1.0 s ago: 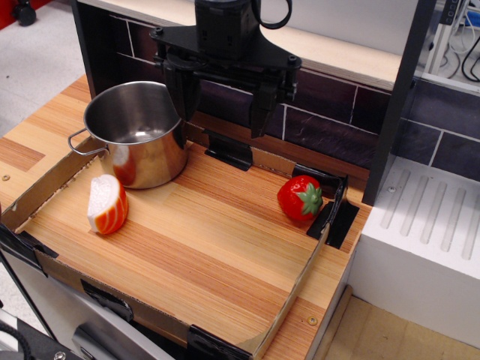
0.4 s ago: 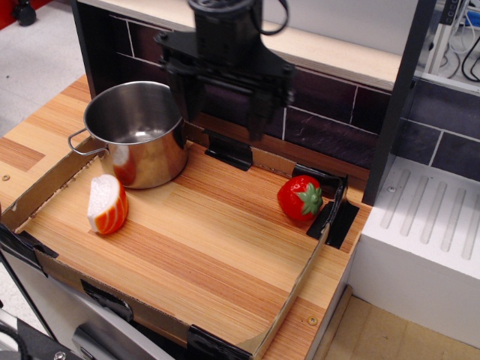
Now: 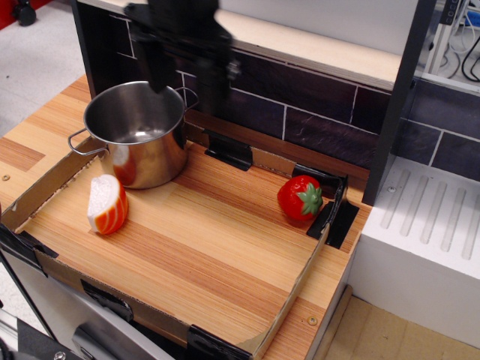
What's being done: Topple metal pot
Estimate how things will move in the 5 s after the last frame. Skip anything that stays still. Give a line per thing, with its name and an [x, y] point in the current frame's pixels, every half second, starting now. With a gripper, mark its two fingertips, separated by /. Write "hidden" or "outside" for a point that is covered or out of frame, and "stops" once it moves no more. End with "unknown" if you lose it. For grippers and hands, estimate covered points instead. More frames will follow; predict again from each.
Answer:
metal pot: [138, 135] [138, 135] [138, 135] [140, 137] [143, 139] [156, 133] [167, 121] [175, 139] [166, 169] [183, 198] [208, 215]
black robot gripper: [157, 92]/[211, 113] [105, 64]/[143, 85] [101, 83]/[132, 104] [112, 96]/[132, 111] [123, 110]/[133, 118] [121, 107]/[127, 111] [131, 90]/[137, 95] [141, 105]/[146, 111] [135, 141]/[140, 147] [155, 167]/[160, 173] [181, 182]/[186, 188]

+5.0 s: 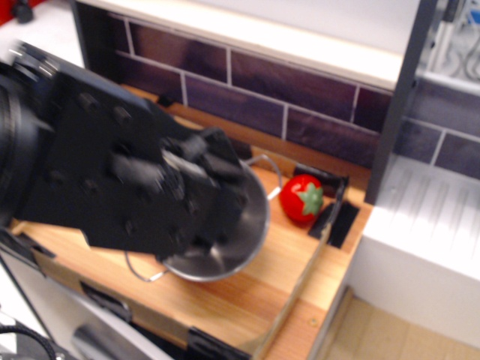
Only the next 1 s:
metal pot: [208, 215] [209, 214] [219, 238]
black robot gripper: [181, 182]/[186, 188] [183, 182]/[188, 188] [193, 207]/[198, 213]

